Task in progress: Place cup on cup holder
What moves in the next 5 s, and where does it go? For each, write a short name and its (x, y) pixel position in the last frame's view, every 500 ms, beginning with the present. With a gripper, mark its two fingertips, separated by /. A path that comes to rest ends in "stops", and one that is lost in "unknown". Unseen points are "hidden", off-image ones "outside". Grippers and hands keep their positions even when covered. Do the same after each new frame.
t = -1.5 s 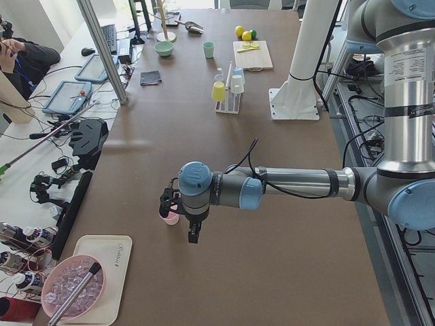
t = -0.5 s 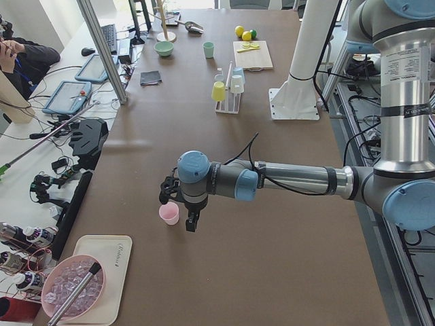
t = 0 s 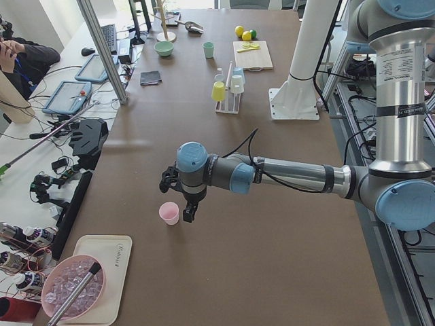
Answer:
robot's left gripper: (192, 218)/(200, 197) (187, 216)/(199, 196) (186, 204)/(199, 187) (177, 195)/(193, 180) (175, 190)/(194, 180) (174, 190)/(195, 184) (161, 187)/(184, 187) (160, 193)/(180, 195) (160, 197)/(179, 200) (160, 201)/(179, 205) (162, 206)/(181, 210)
robot's right gripper: outside outside outside outside outside (221, 3)/outside (216, 8)/(214, 3) (209, 18)/(207, 13) (205, 28)/(202, 23) (197, 37)/(193, 31) (193, 47)/(189, 41)

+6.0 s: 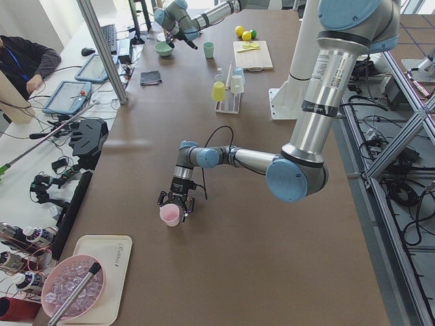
pink cup: (171, 215) (171, 218) (171, 222) (166, 208) (160, 190) (155, 172) (159, 161) (163, 150) (167, 138) (174, 129) (184, 116)
robot's left gripper: (163, 218)/(182, 223) (162, 224)/(182, 229) (161, 226)/(180, 231) (161, 226)/(176, 231) (149, 209)/(165, 214) (146, 172)/(161, 179) (148, 147)/(162, 155) (151, 141)/(166, 149) (160, 137)/(175, 143) (166, 128)/(181, 134) (170, 114)/(185, 118)
robot's right gripper: (198, 49)/(192, 43) (202, 51)/(195, 45) (206, 50)/(199, 45) (207, 50)/(199, 45) (210, 52)/(201, 47) (210, 52)/(201, 47) (211, 51)/(202, 47) (212, 51)/(202, 48) (213, 50)/(204, 47) stops

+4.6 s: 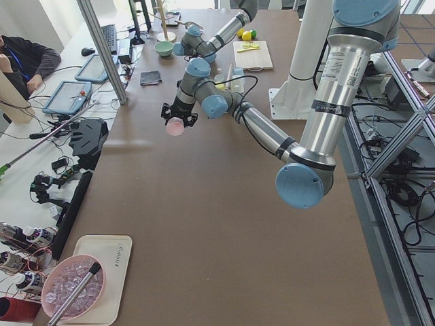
pink cup: (175, 126) (187, 112) (198, 97) hidden hidden hidden hidden hidden hidden hidden hidden
green cup: hidden hidden hidden hidden (188, 41) (186, 39) (186, 37) (185, 40) (184, 43) (184, 46) (184, 52)
robot's left gripper: (167, 125)/(182, 130) (172, 111)/(187, 115) (190, 96)/(204, 99) (216, 82)/(230, 85) (229, 76)/(243, 77) (229, 77)/(243, 78) (238, 70)/(251, 71) (233, 68)/(246, 70) (234, 68)/(246, 71) (234, 71)/(246, 75) (232, 72)/(243, 75)
robot's right gripper: (215, 50)/(206, 48) (215, 50)/(207, 48) (212, 46)/(205, 44) (206, 42)/(198, 40) (198, 41)/(190, 39) (192, 40)/(184, 40) (193, 39)/(183, 40) (194, 41)/(184, 42) (192, 45)/(183, 46) (189, 49)/(179, 48) (189, 57)/(179, 55)

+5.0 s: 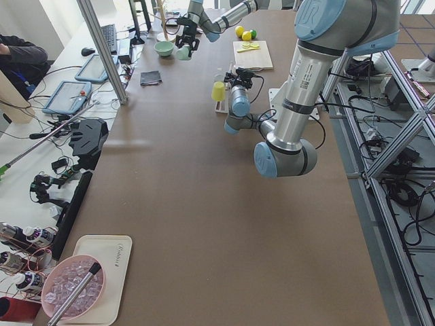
green cup: (184, 53) (195, 56) (206, 59) (215, 61) (218, 62) (220, 63) (222, 65) (222, 70) stops
robot's left gripper: (232, 72)/(244, 75) (233, 74)/(245, 78) (233, 76)/(244, 79) (231, 75)/(243, 78) (229, 75)/(245, 79) (226, 73)/(242, 77) (218, 78)/(234, 81) (196, 96)/(213, 99) (182, 114)/(197, 118) (175, 129)/(191, 134) (178, 137)/(194, 139)
robot's right gripper: (189, 57)/(179, 55) (199, 56)/(189, 56) (216, 61)/(205, 61) (221, 63)/(210, 64) (223, 65)/(212, 65) (226, 65)/(214, 66) (228, 64)/(217, 65) (230, 63)/(216, 64) (232, 59)/(217, 60) (224, 50)/(211, 51) (211, 41)/(202, 41)

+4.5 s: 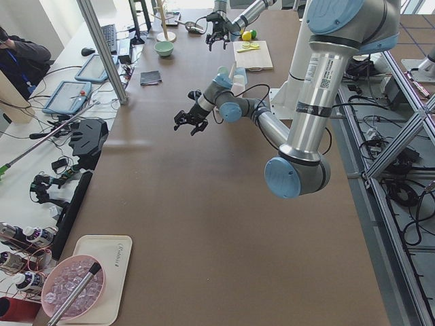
robot's left gripper: (175, 129)/(191, 134) (178, 137)/(194, 139) (176, 148)/(192, 142) (167, 157)/(181, 145) (166, 168)/(176, 151) (171, 184)/(178, 164) (185, 200)/(188, 178) (194, 211)/(197, 189) (208, 227)/(211, 204) (207, 227)/(211, 203) (205, 225)/(209, 201)
robot's right gripper: (224, 50)/(211, 51) (211, 41)/(202, 41) (214, 31)/(208, 29) (213, 20)/(211, 16) (217, 10)/(217, 5) (224, 6)/(224, 1) (227, 4)/outside stops

